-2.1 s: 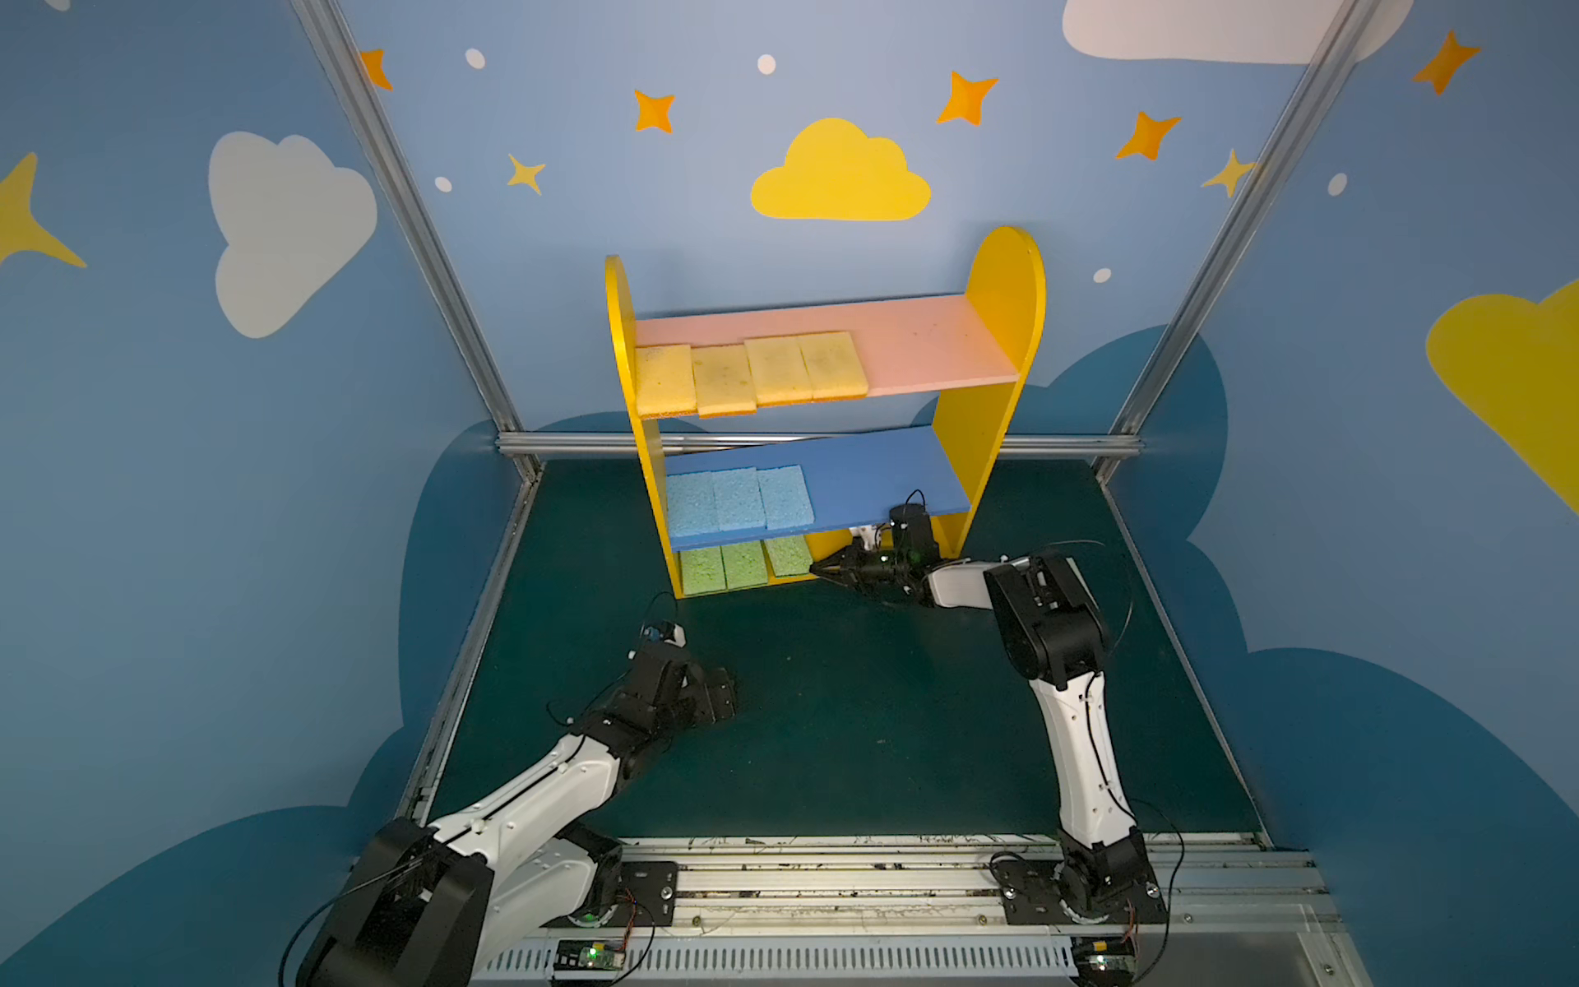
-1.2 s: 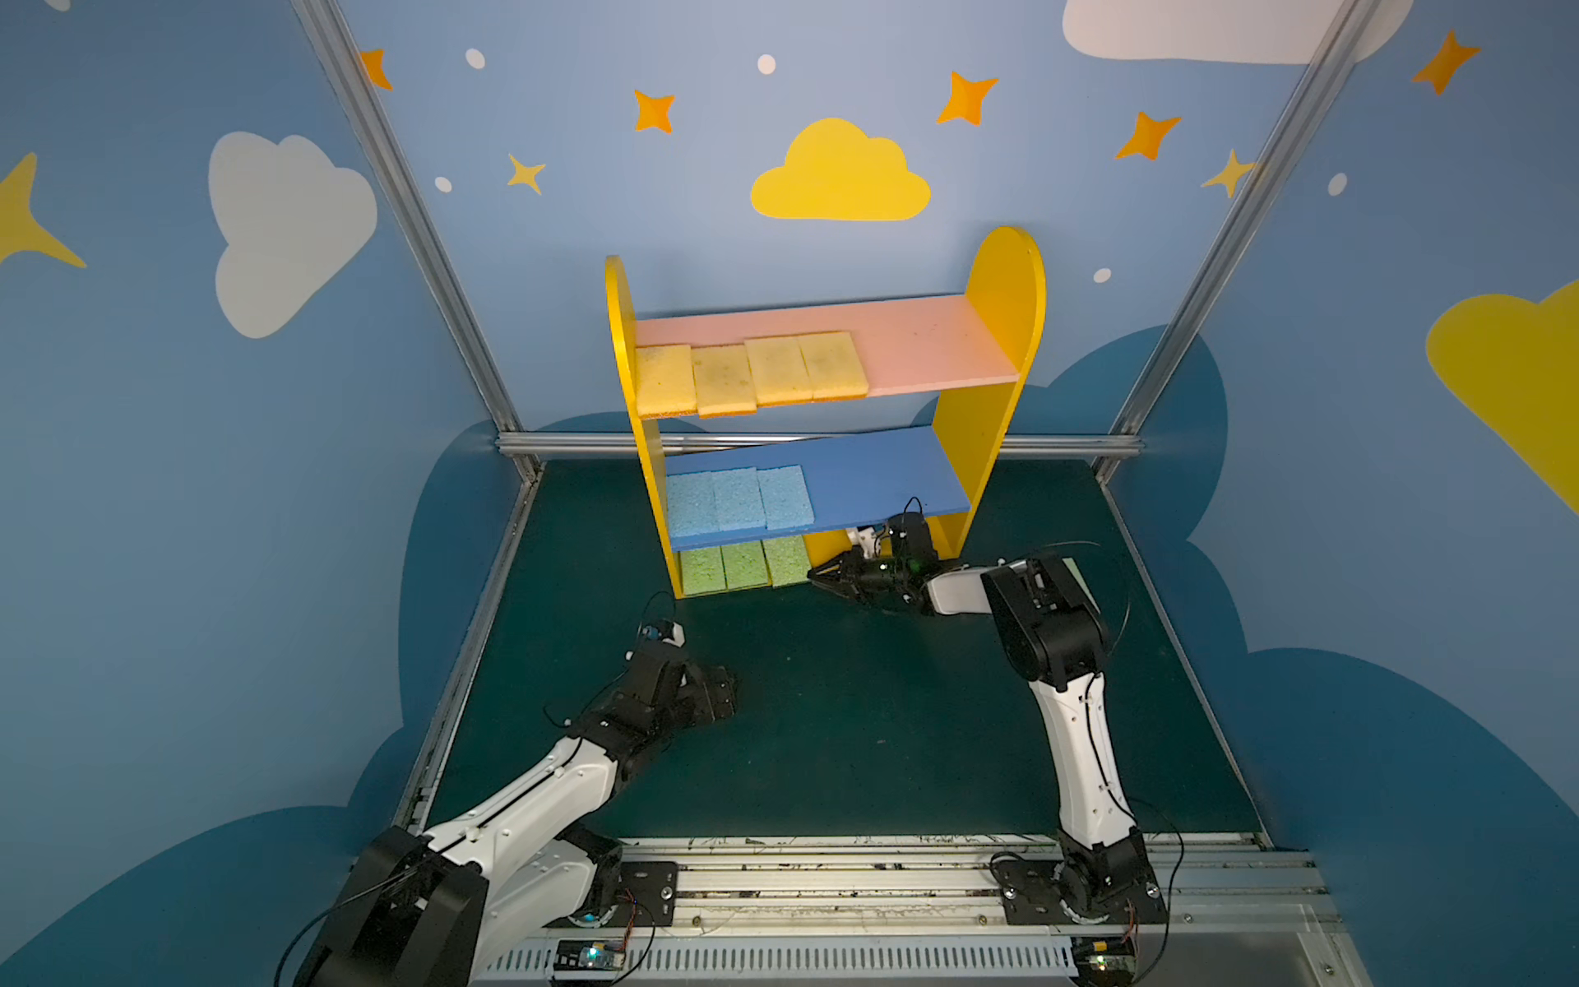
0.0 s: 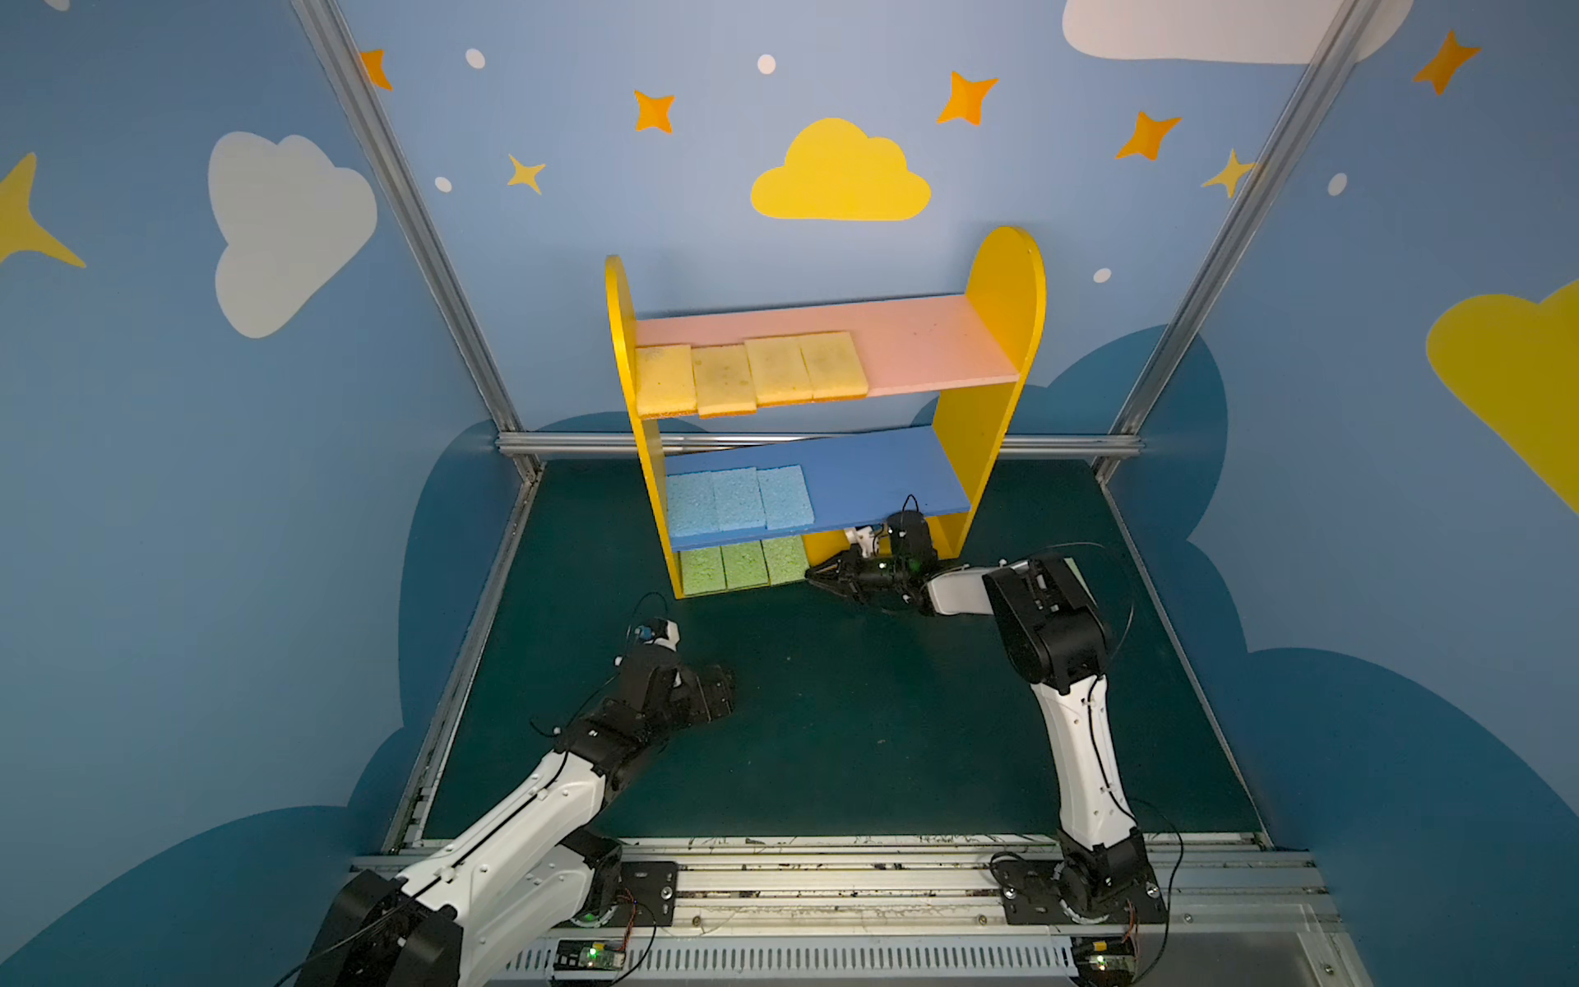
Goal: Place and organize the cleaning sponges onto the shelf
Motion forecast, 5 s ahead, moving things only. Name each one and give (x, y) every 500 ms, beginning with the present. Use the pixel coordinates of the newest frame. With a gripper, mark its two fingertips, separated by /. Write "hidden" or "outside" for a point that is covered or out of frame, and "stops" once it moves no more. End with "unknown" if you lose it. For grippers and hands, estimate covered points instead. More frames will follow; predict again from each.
green sponge: (1066, 587) (1066, 587) (1066, 587) (1066, 587) (1066, 587) (1066, 587) (1063, 591) (1061, 594) (1052, 598) (1019, 602) (903, 632)
robot's left gripper: (679, 688)/(733, 676) (678, 689)/(733, 677) (683, 689)/(737, 678) (732, 670)/(785, 666) (764, 651)/(815, 652) (754, 669)/(805, 669) (741, 673)/(793, 671) (728, 688)/(781, 686) stops
robot's right gripper: (806, 575)/(809, 580) (805, 572)/(806, 575) (821, 588)/(828, 599) (919, 596)/(928, 608) (1060, 577)/(1060, 577) (1066, 578)/(1066, 578) (1046, 594)/(1046, 594) (1044, 598)/(1044, 598) (1066, 599)/(1066, 599) (1023, 610)/(1023, 610) (909, 640)/(909, 640)

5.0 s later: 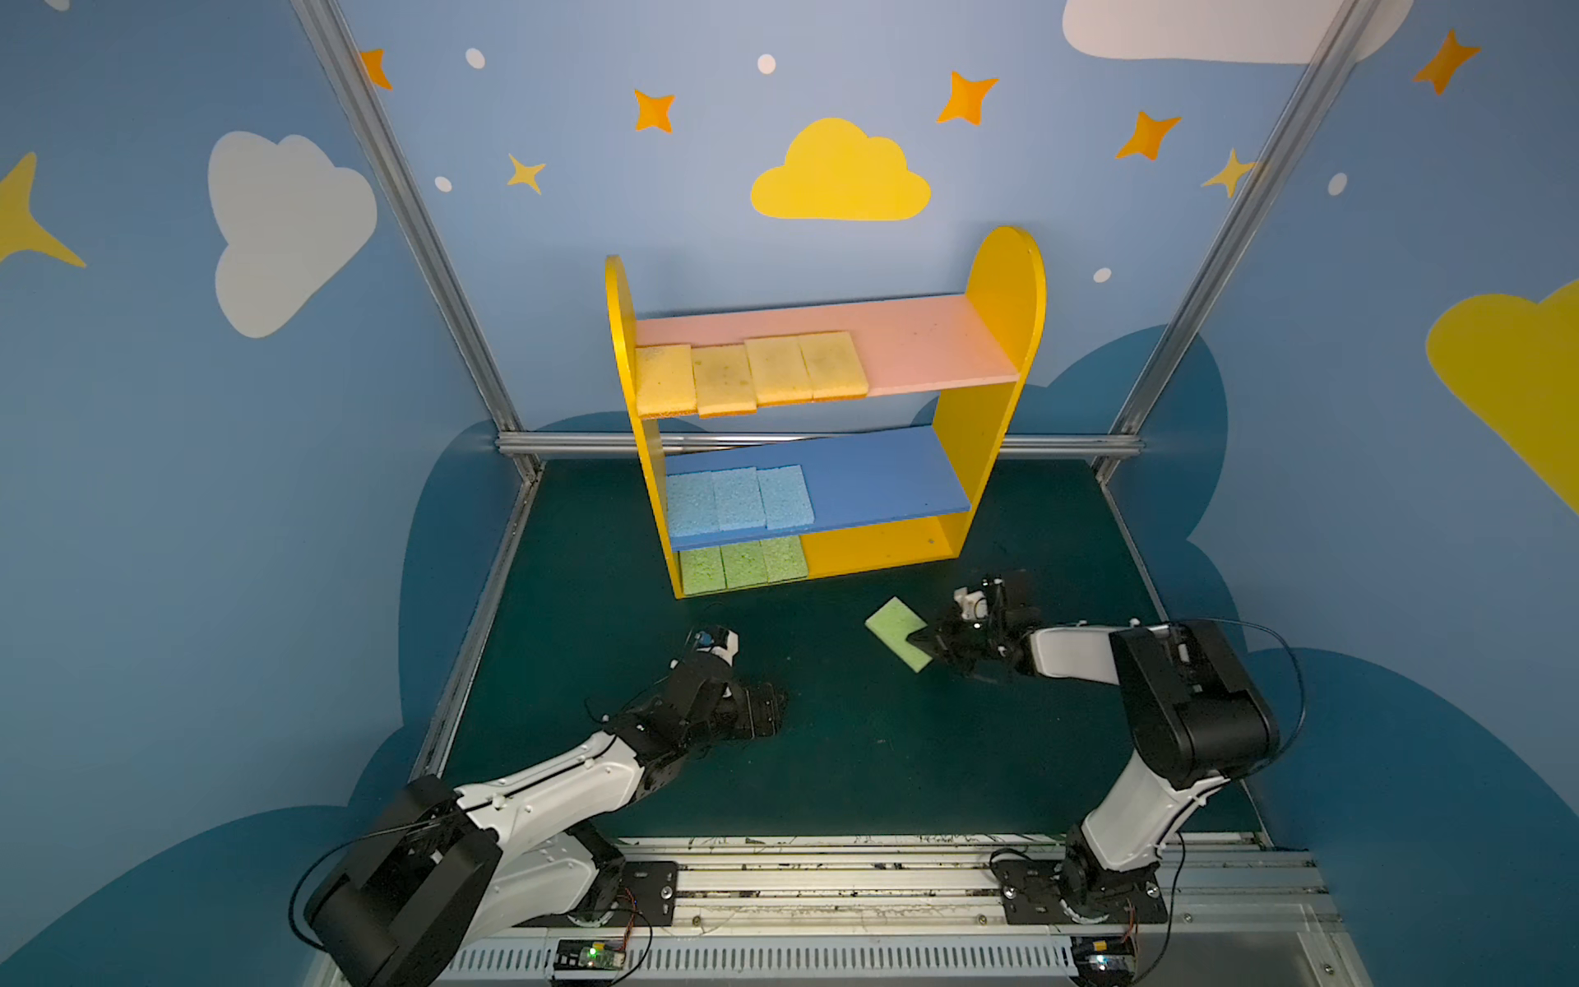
green sponge: (903, 632) (825, 646) (826, 646) (826, 648) (826, 656) (825, 656) (825, 655) (828, 637) (834, 603) (841, 567) (836, 564)
robot's left gripper: (734, 699)/(786, 697) (742, 711)/(766, 710) (770, 695)/(771, 695) (788, 673)/(789, 673) (796, 655)/(796, 655) (755, 675)/(786, 672) (741, 676)/(790, 671) (719, 686)/(771, 680) (705, 688)/(760, 680) stops
robot's right gripper: (909, 640)/(909, 640) (834, 646)/(834, 646) (859, 600)/(859, 600) (856, 630)/(856, 630) (860, 660)/(860, 660) (849, 670)/(857, 680) (843, 680)/(846, 683) (844, 675)/(844, 675) (851, 619)/(851, 619) (855, 592)/(855, 592) (854, 584)/(854, 584)

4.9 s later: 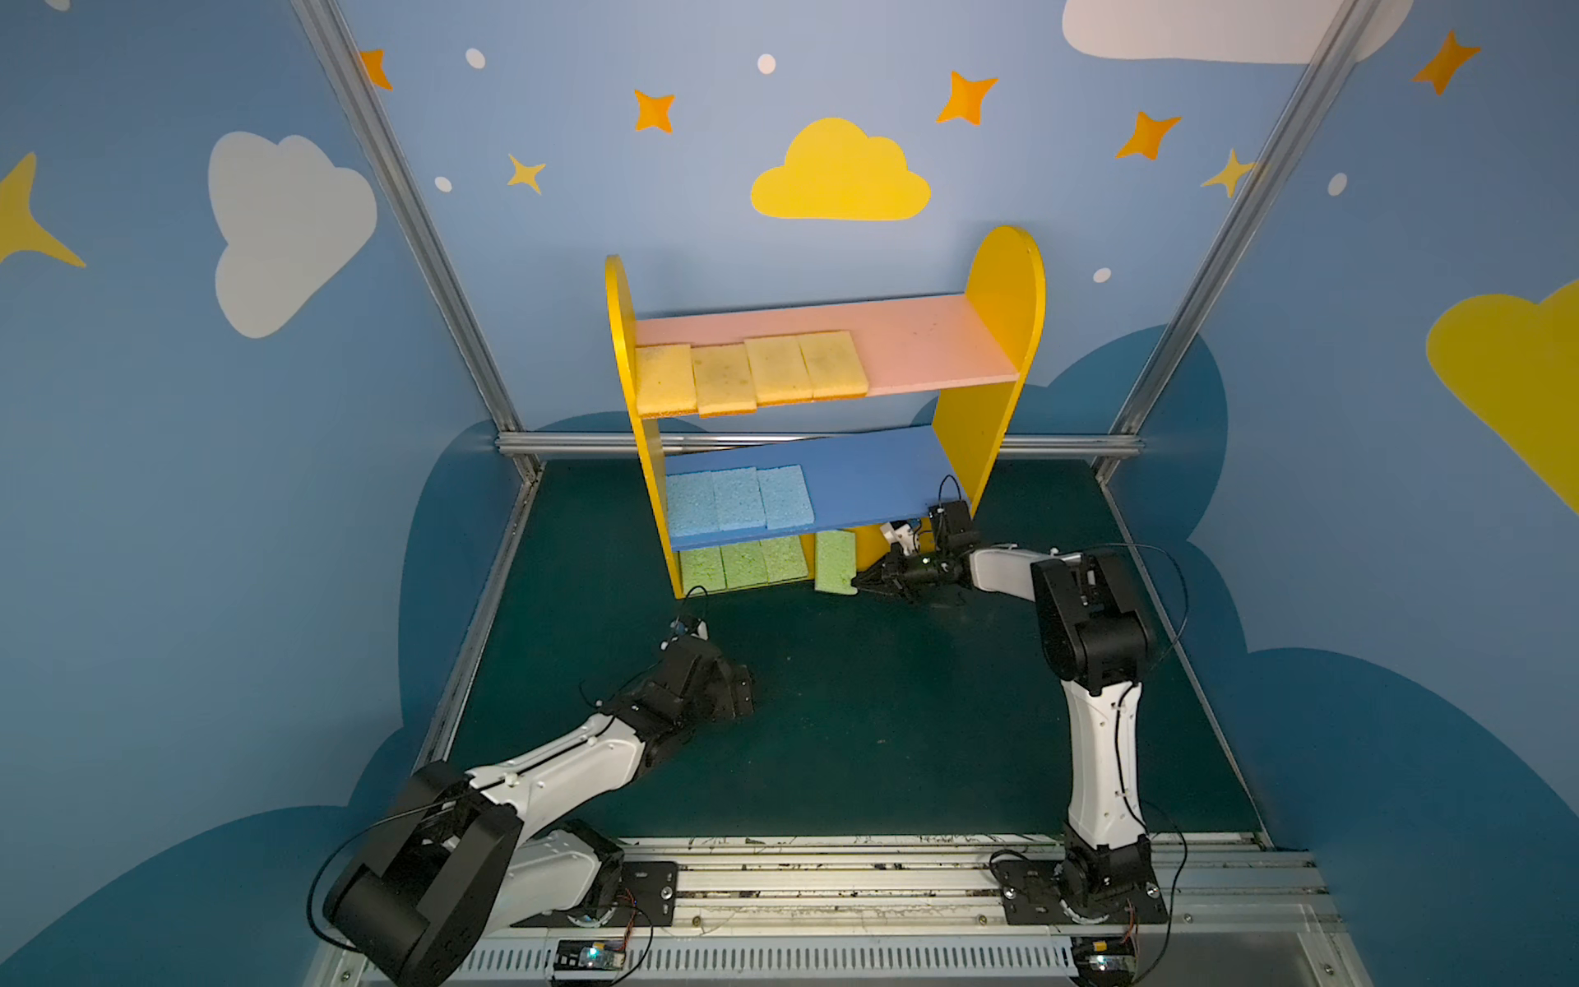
robot's right gripper: (854, 584)/(854, 584) (852, 584)/(856, 588) (852, 580)/(859, 589) (861, 607)/(867, 615) (841, 607)/(846, 613) (846, 606)/(846, 606) (847, 605)/(847, 605) (842, 594)/(848, 602) (842, 595)/(848, 604) (842, 592)/(848, 604) (847, 581)/(850, 591)

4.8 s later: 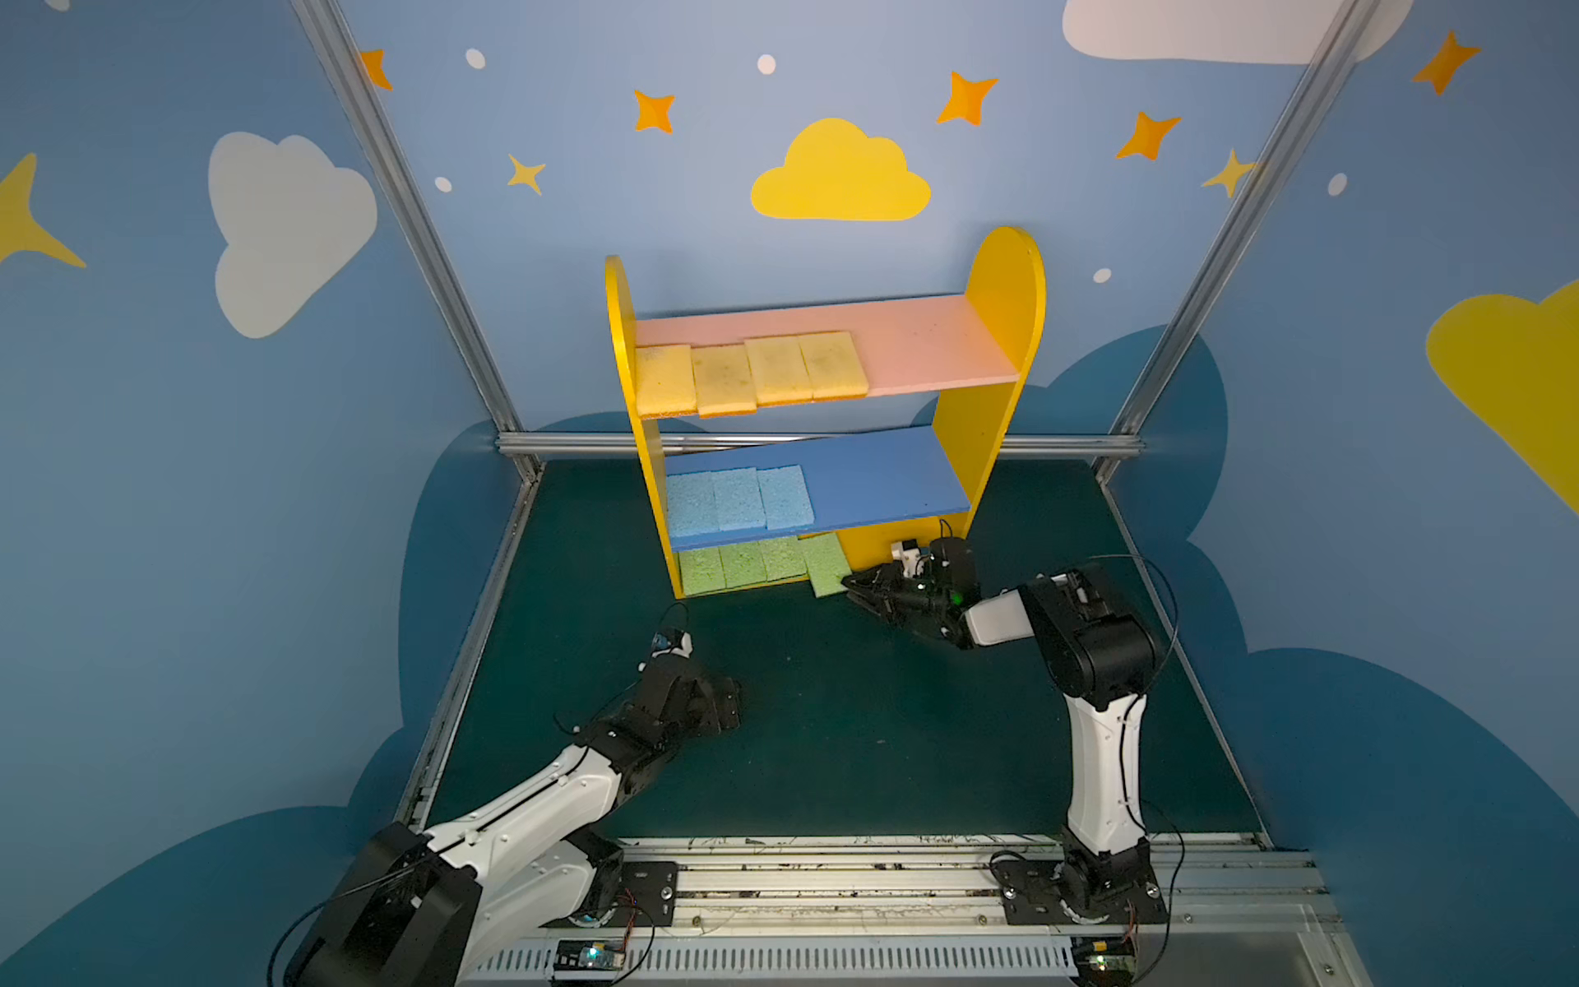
robot's left gripper: (683, 698)/(739, 689) (682, 701)/(738, 691) (681, 702)/(737, 693) (683, 699)/(739, 690) (684, 698)/(739, 689) (684, 699)/(739, 689) (684, 696)/(739, 686) (676, 673)/(734, 663) (630, 638)/(696, 627) (594, 594)/(659, 582) (584, 603)/(639, 586)
robot's right gripper: (844, 581)/(849, 593) (847, 583)/(849, 588) (858, 579)/(858, 580) (857, 564)/(857, 564) (852, 549)/(852, 549) (846, 559)/(846, 560) (836, 565)/(841, 576) (852, 575)/(861, 589) (929, 570)/(959, 582) (1026, 608)/(1079, 626) (1034, 618)/(1089, 636)

